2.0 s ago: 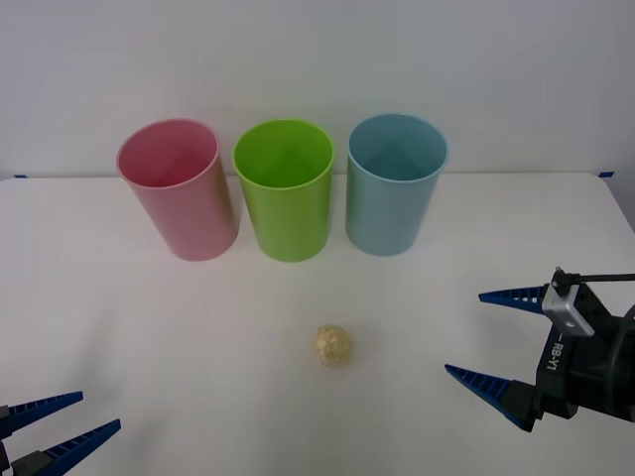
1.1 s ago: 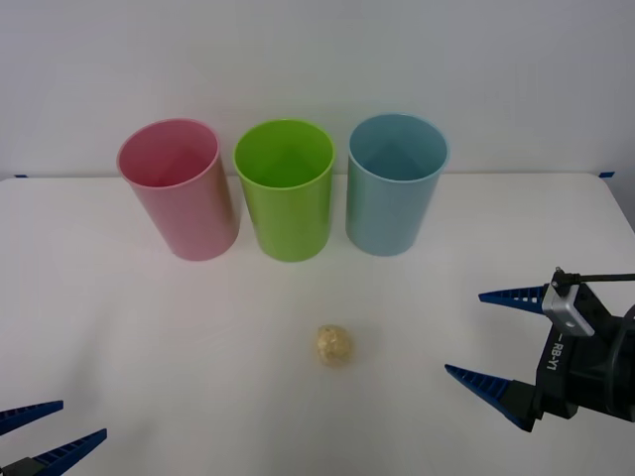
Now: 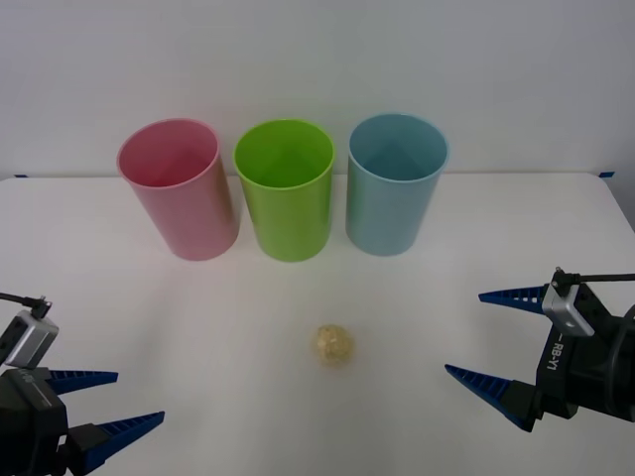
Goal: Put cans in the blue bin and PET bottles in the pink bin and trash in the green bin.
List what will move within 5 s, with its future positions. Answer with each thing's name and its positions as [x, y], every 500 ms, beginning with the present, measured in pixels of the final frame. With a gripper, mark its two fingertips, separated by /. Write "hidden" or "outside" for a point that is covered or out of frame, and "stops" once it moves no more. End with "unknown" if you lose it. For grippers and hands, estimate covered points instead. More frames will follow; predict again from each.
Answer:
robot's left gripper: [162, 420]/[121, 381] [221, 412]/[187, 360] [266, 381]/[238, 331] [292, 369]/[263, 322] [311, 359]/[283, 312] [325, 359]/[301, 310] [329, 364]/[306, 314] [343, 369]/[320, 320] [347, 373]/[324, 323] [353, 376]/[330, 327] [357, 372]/[334, 323]

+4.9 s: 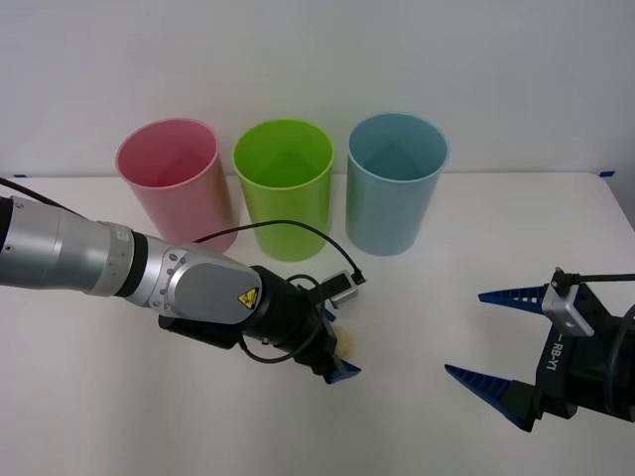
crumpled yellowish paper ball: [333, 345] [333, 344] [333, 340] [325, 330] [309, 327] [290, 325] [284, 306] [293, 257] [294, 204] [276, 151] [258, 99]
robot's left gripper: [357, 371]/[333, 323] [348, 356]/[338, 336] [345, 342]/[343, 338] [341, 336]/[340, 333] [320, 325]/[318, 322] [295, 328]/[293, 324] [307, 302]/[305, 299] [314, 260]/[311, 257] [319, 185]/[316, 182] [298, 93]/[294, 91] [275, 40]/[271, 39]

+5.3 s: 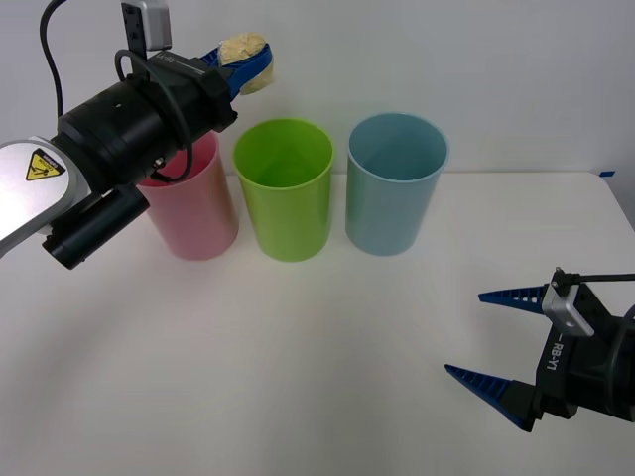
crumpled yellowish paper ball: [246, 63] [251, 81] [256, 99] [258, 115] [260, 126] hidden hidden hidden hidden hidden hidden
robot's left gripper: [263, 46]/[259, 44] [265, 69]/[261, 67] [271, 93]/[267, 92] [274, 109]/[271, 107] [275, 119]/[272, 118] [277, 124]/[273, 121] [293, 127]/[254, 105] [298, 123]/[252, 97] [306, 73]/[256, 52] [289, 57]/[242, 44] [254, 84]/[214, 64]

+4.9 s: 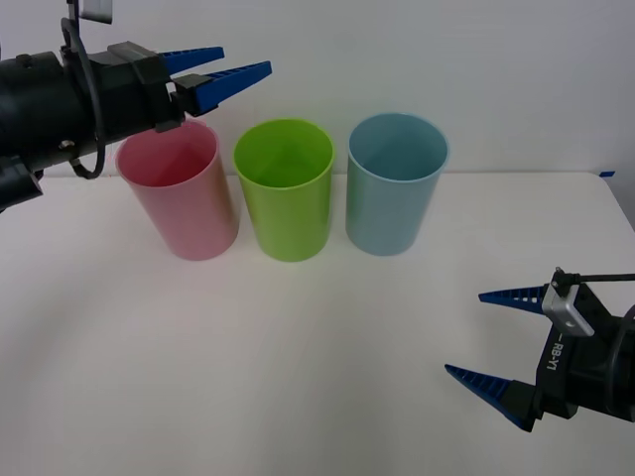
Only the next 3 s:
robot's left gripper: [265, 69]/[222, 52] [232, 134]/[193, 106] [195, 222]/[158, 181] [174, 295]/[136, 250] [179, 352]/[139, 311] [189, 390]/[148, 353] [182, 406]/[139, 366]

